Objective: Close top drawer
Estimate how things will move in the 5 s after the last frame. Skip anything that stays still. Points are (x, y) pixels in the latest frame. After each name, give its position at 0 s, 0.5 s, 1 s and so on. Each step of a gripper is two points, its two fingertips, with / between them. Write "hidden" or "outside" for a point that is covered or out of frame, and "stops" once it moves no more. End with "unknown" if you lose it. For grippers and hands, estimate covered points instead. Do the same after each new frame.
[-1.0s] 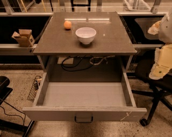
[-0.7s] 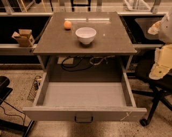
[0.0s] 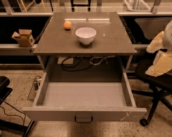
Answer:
robot gripper with yellow fingers: (147, 51)/(146, 73) (146, 70)/(146, 78) (145, 76)/(145, 79) (144, 81)/(143, 84) (141, 94)/(140, 97) (138, 109)/(137, 112) (135, 126)/(134, 130) (123, 124)/(121, 132) (114, 124)/(112, 131) (112, 123)/(110, 129) (107, 118)/(105, 125)

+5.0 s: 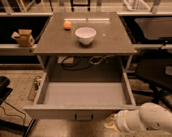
gray drawer with black handle and tape mark: (85, 89) (85, 86) (85, 83) (85, 81) (85, 76) (85, 73) (85, 71) (85, 69) (85, 68) (85, 68) (85, 66)
robot gripper with yellow fingers: (107, 118)/(105, 125) (106, 116)/(105, 120) (105, 116)/(105, 119) (107, 108)/(106, 111) (109, 101)/(108, 104) (111, 93)/(110, 96) (113, 87)/(112, 90) (114, 83)/(113, 85) (114, 81)/(113, 84) (115, 79)/(113, 87) (120, 72)/(113, 96)

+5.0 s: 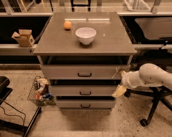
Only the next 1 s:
robot gripper with yellow fingers: (120, 72)/(113, 96) (119, 74)/(113, 94) (115, 79)/(113, 89)

